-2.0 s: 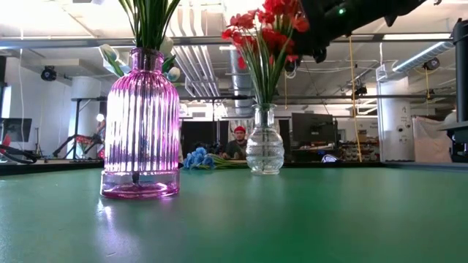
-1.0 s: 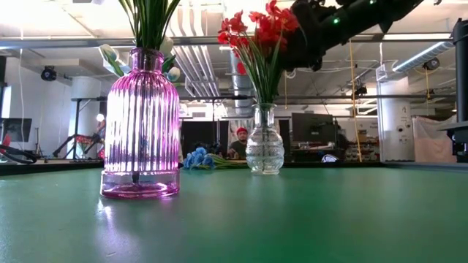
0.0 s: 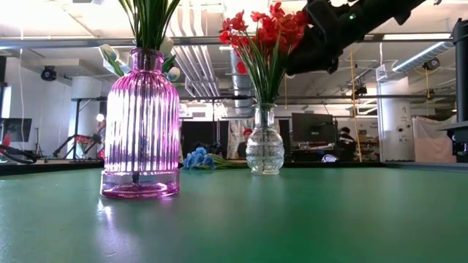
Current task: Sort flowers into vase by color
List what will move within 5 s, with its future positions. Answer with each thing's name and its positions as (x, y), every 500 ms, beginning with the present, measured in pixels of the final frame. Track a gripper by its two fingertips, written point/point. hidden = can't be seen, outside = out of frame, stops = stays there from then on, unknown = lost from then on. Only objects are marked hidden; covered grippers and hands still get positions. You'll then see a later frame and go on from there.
robot's right gripper: (285, 63)/(288, 70) (312, 82)/(318, 88) (313, 98)/(321, 103) (295, 121)/(302, 125) (277, 134)/(283, 138) (269, 140)/(274, 145) (271, 147)/(270, 148) (266, 150)/(266, 150) (263, 158)/(264, 158) stops

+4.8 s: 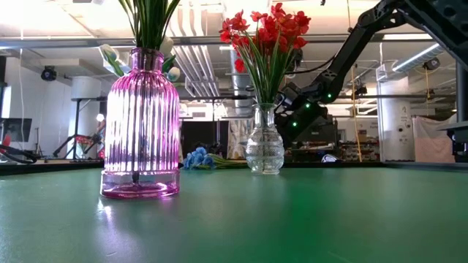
blue flower bunch: (214, 161) (214, 161) (216, 161) (218, 161) (244, 161) (275, 161) (289, 161) (291, 161) (290, 161) (290, 155) (288, 110)
robot's right gripper: (262, 157)/(263, 157) (261, 163)/(263, 161) (264, 169)/(265, 167) (280, 169)/(280, 168) (304, 168)/(304, 168) (345, 155)/(345, 155) (356, 135)/(358, 137) (309, 142)/(315, 147) (310, 168)/(315, 170) (311, 169)/(312, 169) (309, 125)/(309, 126)

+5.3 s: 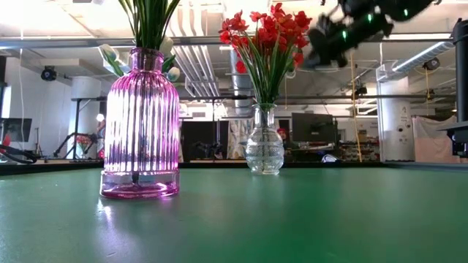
blue flower bunch: (284, 53) (307, 3) hidden hidden hidden hidden hidden hidden hidden hidden hidden
robot's right gripper: (302, 72)/(302, 72) outside outside outside outside outside outside outside outside outside outside

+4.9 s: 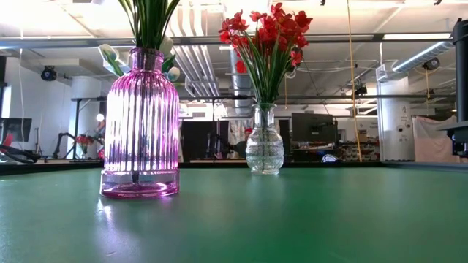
blue flower bunch: hidden hidden hidden hidden hidden hidden hidden hidden (150, 7) (148, 16) (145, 22)
robot's left gripper: outside outside outside outside outside outside outside outside outside (79, 57)/(71, 58) (104, 68)/(99, 71)

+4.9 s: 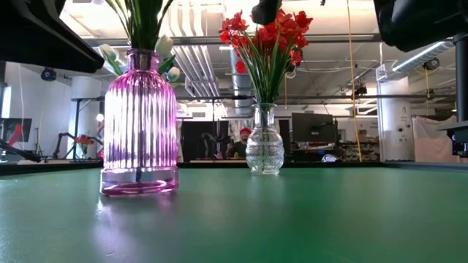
blue flower bunch: (145, 22) (145, 23) (148, 27) (151, 30) (154, 33) (152, 39) (152, 40) (151, 38) (150, 36) (150, 34) (153, 36)
robot's left gripper: (102, 67)/(96, 70) (112, 75)/(108, 78) (119, 72)/(115, 75) (127, 79)/(124, 82) stops
robot's right gripper: outside outside outside outside outside outside outside/(191, 10) outside outside outside outside

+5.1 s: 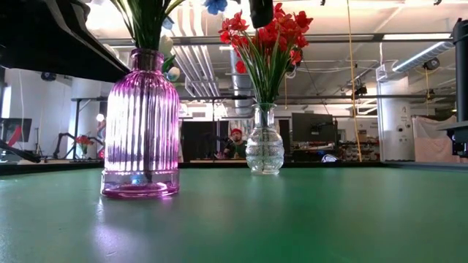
blue flower bunch: (154, 37) (155, 38) (156, 40) (156, 42) stops
robot's left gripper: (129, 79)/(125, 82) (129, 78)/(126, 80) (130, 77)/(126, 80) (124, 68)/(119, 69) (100, 28)/(93, 27) outside outside outside outside outside outside

